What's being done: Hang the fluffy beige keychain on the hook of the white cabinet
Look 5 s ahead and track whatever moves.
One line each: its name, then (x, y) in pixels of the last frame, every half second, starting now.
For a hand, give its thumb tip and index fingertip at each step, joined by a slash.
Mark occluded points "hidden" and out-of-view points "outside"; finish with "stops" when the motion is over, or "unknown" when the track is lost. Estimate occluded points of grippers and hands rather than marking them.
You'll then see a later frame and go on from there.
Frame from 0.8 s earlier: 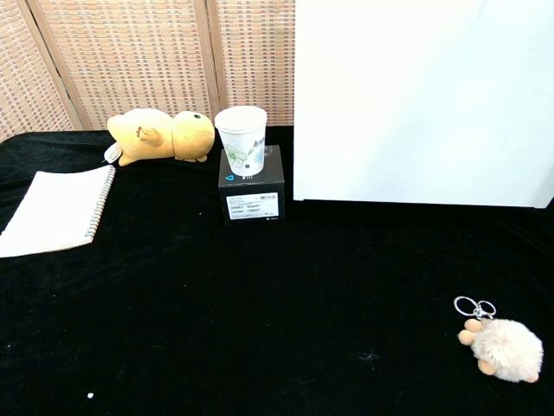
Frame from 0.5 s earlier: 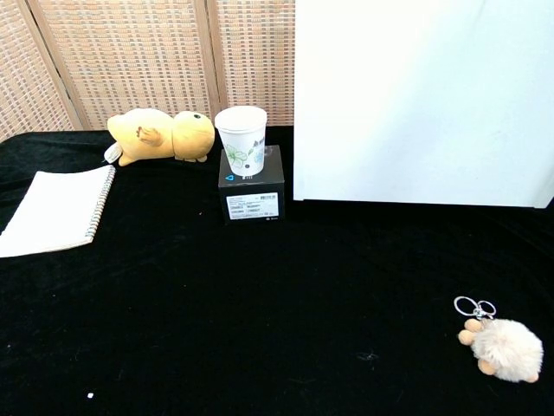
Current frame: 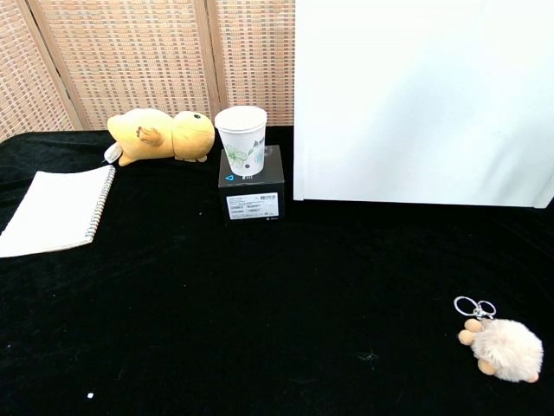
fluffy beige keychain: (503, 346) (503, 346) (503, 346) (503, 346) (503, 346) (503, 346) (502, 344) (465, 287) (463, 184) (495, 82) (506, 37)
white and black robot hand: outside outside (464, 289)/(457, 280) (463, 297)/(455, 287) (464, 301)/(457, 291) (462, 301)/(458, 293) (458, 294)/(457, 289) (456, 240)/(454, 235) (477, 115)/(473, 107) outside outside

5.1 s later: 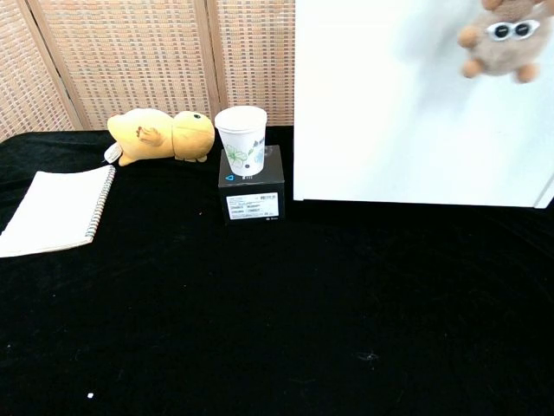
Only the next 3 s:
fluffy beige keychain: (507, 31) (495, 43) (491, 41) (492, 43) (481, 63) (477, 69) (477, 69)

